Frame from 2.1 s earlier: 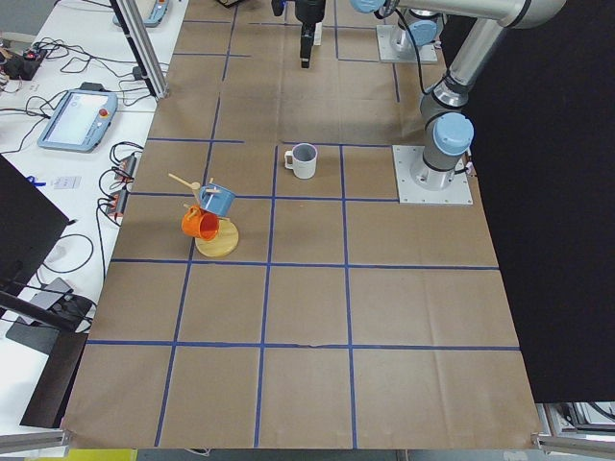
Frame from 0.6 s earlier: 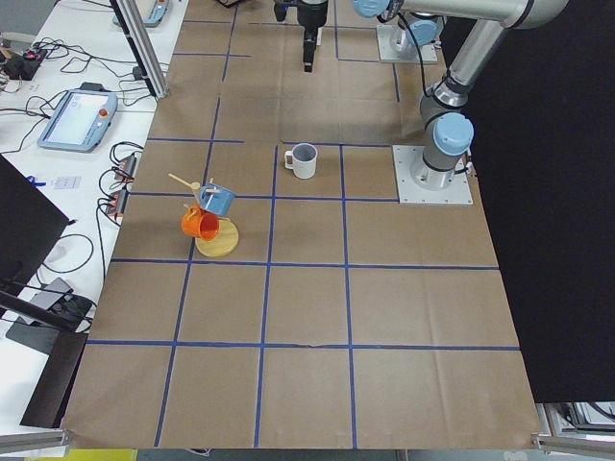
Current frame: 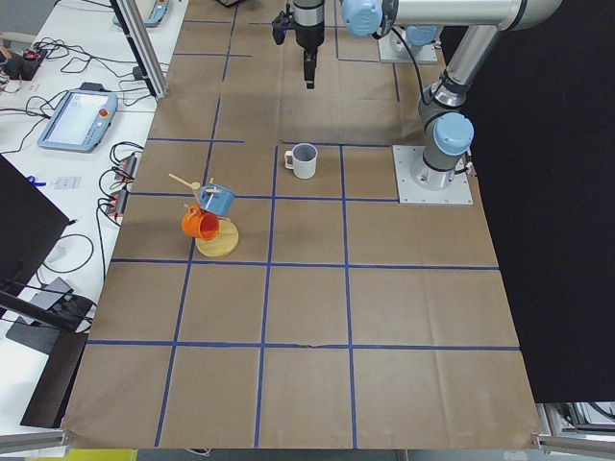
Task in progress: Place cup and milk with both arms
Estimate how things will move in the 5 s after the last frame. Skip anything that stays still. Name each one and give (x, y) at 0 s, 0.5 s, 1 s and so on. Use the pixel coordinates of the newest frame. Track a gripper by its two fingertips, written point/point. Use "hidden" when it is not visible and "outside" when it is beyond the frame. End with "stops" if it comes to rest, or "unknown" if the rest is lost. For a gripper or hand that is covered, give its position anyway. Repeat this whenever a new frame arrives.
white mug: (303, 160) (303, 160) (303, 160) (303, 160) (301, 158) (291, 142) (281, 126) (268, 112) (253, 100) (240, 91) (240, 93)
robot's left gripper: (310, 94)/(312, 74) (306, 143)/(309, 123) (304, 168)/(306, 147) (304, 175)/(305, 155) (304, 173)/(304, 165) (298, 164)/(298, 163) (277, 122)/(278, 121) (257, 95)/(257, 94) (241, 95)/(242, 94) stops

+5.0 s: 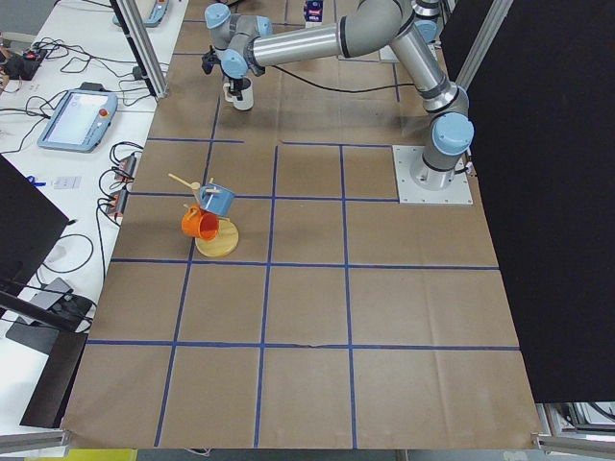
robot's left gripper: (241, 99)/(242, 98) (241, 101)/(242, 97) (240, 92)/(243, 77) (260, 65)/(265, 48) (301, 53)/(304, 33) (313, 61)/(314, 41) (312, 65)/(311, 45) stops
robot's right gripper: outside outside outside outside outside outside (312, 1)/outside (315, 7)/outside stops

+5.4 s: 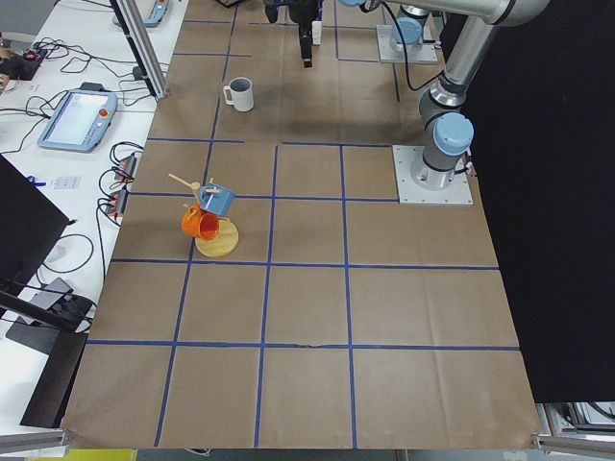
blue and white milk carton: (313, 22) (302, 8) (281, 5) (264, 16) (251, 39) (239, 61) stops
robot's right gripper: (312, 7)/(312, 0) outside outside (255, 1)/outside (235, 38)/(236, 31) (236, 55)/(237, 48) (235, 57)/(236, 43) (238, 40)/(239, 25) (258, 2)/outside outside outside

